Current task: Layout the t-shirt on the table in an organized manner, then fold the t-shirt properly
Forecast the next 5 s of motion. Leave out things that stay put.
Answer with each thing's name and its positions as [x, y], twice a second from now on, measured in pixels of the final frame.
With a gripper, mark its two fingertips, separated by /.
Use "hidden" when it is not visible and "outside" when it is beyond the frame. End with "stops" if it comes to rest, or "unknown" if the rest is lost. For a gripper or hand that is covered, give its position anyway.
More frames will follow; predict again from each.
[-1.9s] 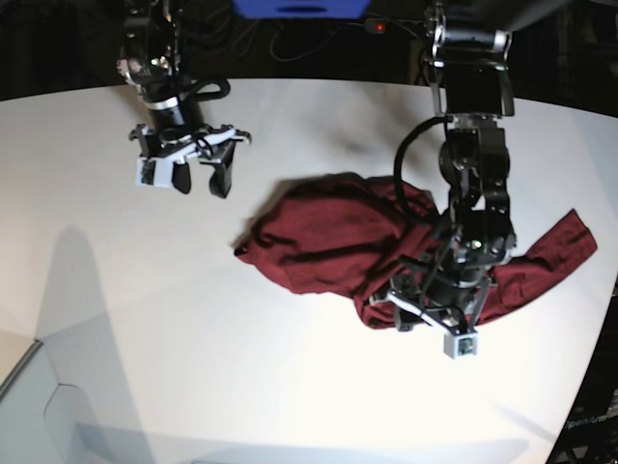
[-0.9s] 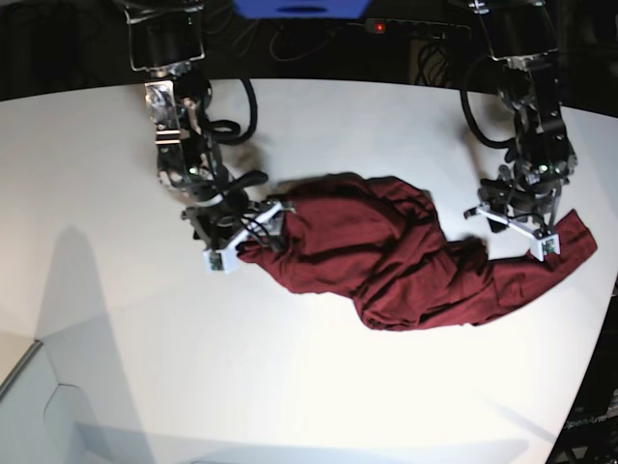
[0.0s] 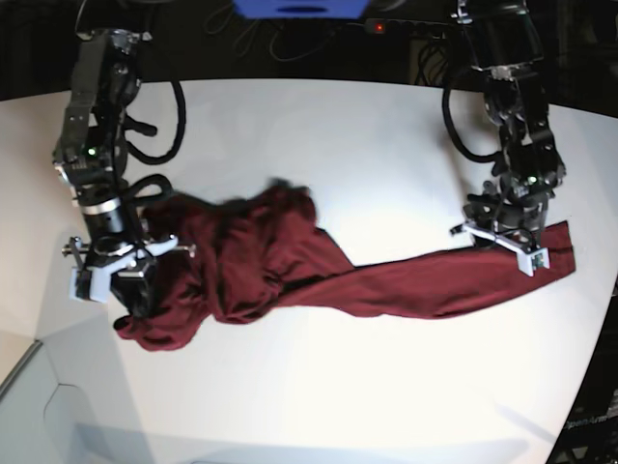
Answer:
dark red t-shirt: [301, 273] [261, 257] [320, 262] [328, 261] [287, 253] [288, 249] [285, 247] [280, 250] [278, 255] [285, 265] [290, 277]
robot's left gripper: [497, 242]/[475, 250] [505, 231]/[484, 238] [527, 228]/[505, 235] [451, 283]/[430, 289] [513, 337]/[491, 340] [482, 377]/[459, 380] [416, 311]/[392, 311] [444, 319]/[422, 320] [452, 359]/[427, 359] [437, 252]/[412, 250] [433, 243]/[408, 241]
robot's right gripper: [149, 318]/[145, 318] [255, 336]/[251, 338] [362, 354]/[358, 356] [227, 315]/[223, 316] [124, 290]/[121, 290] [82, 283]/[78, 282] [90, 263]/[65, 253] [242, 200]/[213, 202] [263, 186]/[236, 189] [242, 234]/[239, 234] [228, 319]/[224, 320]

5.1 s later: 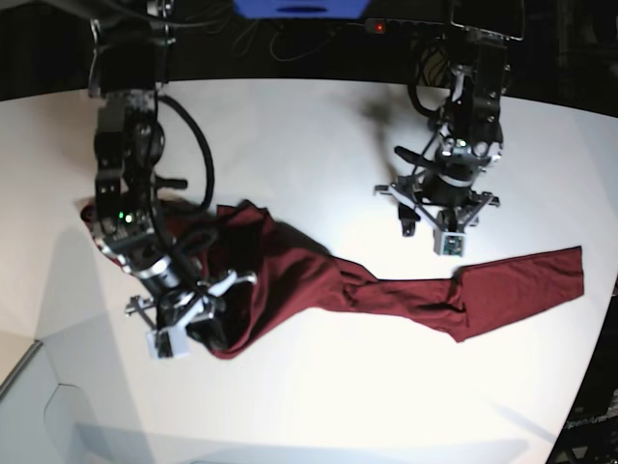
dark red t-shirt: [291, 279] [298, 306] [296, 304] [296, 304] [296, 304] [296, 304] [298, 304] [305, 301] [328, 284] [353, 264] [363, 256]
robot's left gripper: [430, 239]/[405, 236] [426, 227]/[400, 224] [323, 245]/[297, 240] [274, 245]/[250, 237] [252, 246]/[228, 239] [249, 256]/[227, 246] [260, 242]/[257, 241] [460, 276]/[457, 276] outside outside [616, 181]/[609, 186]
robot's right gripper: [225, 344]/[221, 345] [199, 361]/[184, 362] [151, 288]/[121, 286] [137, 222]/[108, 220] [130, 211]/[101, 208] [128, 208]/[99, 206] [129, 203]/[100, 202] [146, 202]/[118, 200] [153, 210]/[125, 209] [202, 202]/[173, 203] [269, 166]/[239, 173]

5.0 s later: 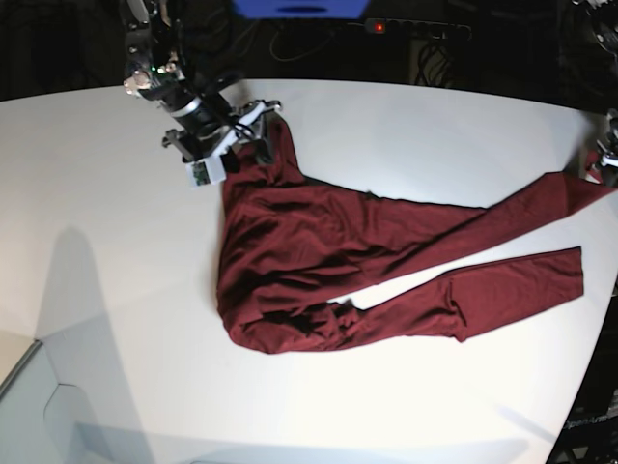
dark red t-shirt: [363, 256] [368, 254] [352, 251] [311, 236] [295, 227] [295, 227] [295, 227] [304, 225] [343, 212] [342, 203] [342, 202]
robot's left gripper: [616, 181]/[609, 186] outside/[607, 237] [475, 246]/[454, 252] [381, 207]/[357, 203] [341, 271]/[302, 263] [280, 293]/[235, 279] [250, 294]/[231, 286] [278, 310]/[276, 309] [437, 271]/[435, 271] [467, 228]/[465, 228] [462, 223]/[460, 223]
robot's right gripper: [269, 166]/[239, 173] [284, 148]/[255, 154] [217, 166]/[215, 166] [92, 184]/[90, 183] [94, 185]/[83, 180] [94, 178]/[83, 173] [93, 177]/[82, 173] [91, 179]/[80, 174] [93, 181]/[83, 177] [74, 195]/[63, 189] [68, 190]/[47, 177]

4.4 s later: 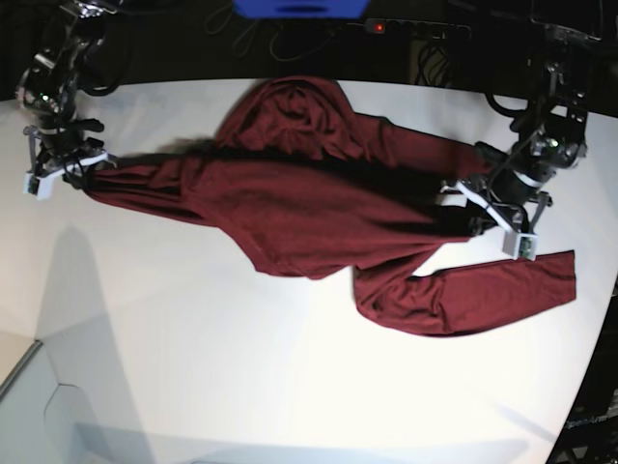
dark red t-shirt: [342, 203] [342, 202] [342, 202] [342, 201] [342, 201] [342, 201] [341, 201] [335, 218] [317, 230] [291, 260] [305, 286]
robot's left gripper: [465, 235]/[463, 235] [461, 224]/[460, 223] [449, 223]/[448, 223] [448, 228]/[446, 228] [444, 228]/[442, 228] [444, 228]/[442, 228] [443, 228]/[442, 228] [419, 249]/[418, 249] [438, 247]/[396, 246] [422, 200]/[368, 198] [425, 197]/[370, 195]
robot's right gripper: [86, 189]/[74, 184] [68, 191]/[47, 179] [116, 167]/[92, 162] [165, 217]/[136, 219] [241, 241]/[214, 248] [251, 228]/[226, 233] [243, 234]/[240, 235] [223, 309]/[221, 310] [215, 330]/[212, 332] [188, 394]/[185, 395] outside

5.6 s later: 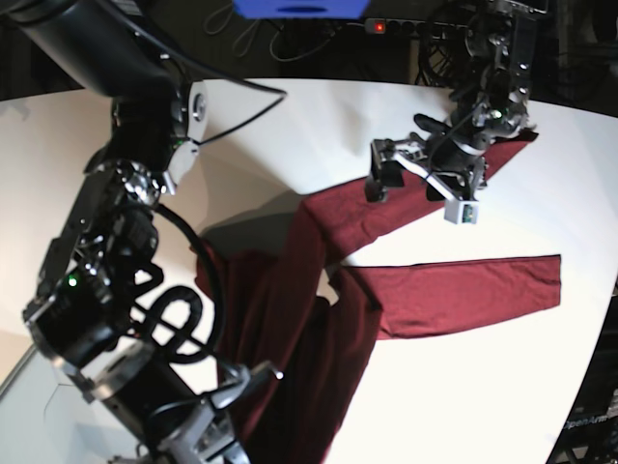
dark red t-shirt: [326, 300] [311, 294] [307, 286] [314, 288] [363, 295] [424, 304] [350, 256] stops
robot's left gripper: [424, 201]/[370, 199] [424, 203]/[371, 202] [398, 143]/[346, 114] [370, 181]/[315, 146] [382, 186]/[327, 156] [389, 186]/[335, 155] [388, 206]/[333, 175] [414, 248]/[357, 229] [471, 270]/[420, 273] [515, 267]/[467, 276] [532, 289]/[483, 292]
robot's right gripper: outside outside outside outside [401, 439]/[397, 443] outside [260, 425]/[257, 426] [159, 370]/[128, 372] [262, 269]/[227, 279] [345, 209]/[316, 225] [300, 172]/[272, 188]

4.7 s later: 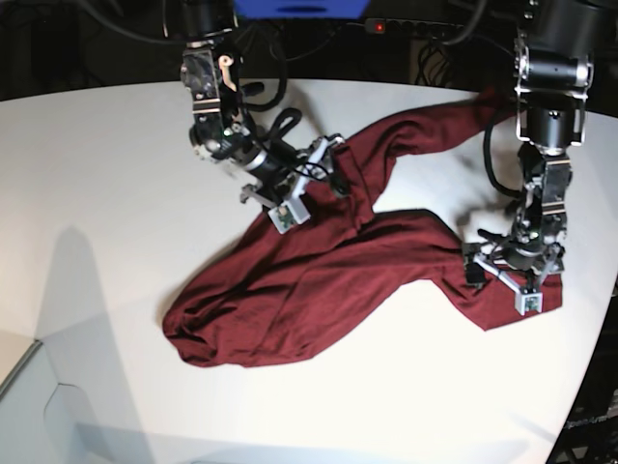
dark red t-shirt: [349, 253] [348, 256] [348, 259] [344, 261] [327, 259] [310, 257] [304, 259] [304, 264] [327, 273] [334, 276] [337, 274]
robot's left gripper: [523, 276]/[473, 281] [539, 300]/[489, 302] [549, 345]/[496, 347] [502, 301]/[450, 302] [529, 309]/[479, 305] [559, 364]/[504, 368] [436, 290]/[378, 289] [418, 289]/[364, 282] [457, 325]/[403, 321] [398, 320]/[341, 315] [420, 317]/[366, 314]
robot's right gripper: [345, 195]/[317, 210] [256, 182]/[226, 193] [292, 209]/[266, 221] [319, 215]/[318, 215] [234, 186]/[233, 186] [141, 192]/[140, 192] [206, 231]/[205, 231] [262, 204]/[261, 204] [223, 183]/[222, 183] [248, 243]/[247, 243] [239, 209]/[239, 209]

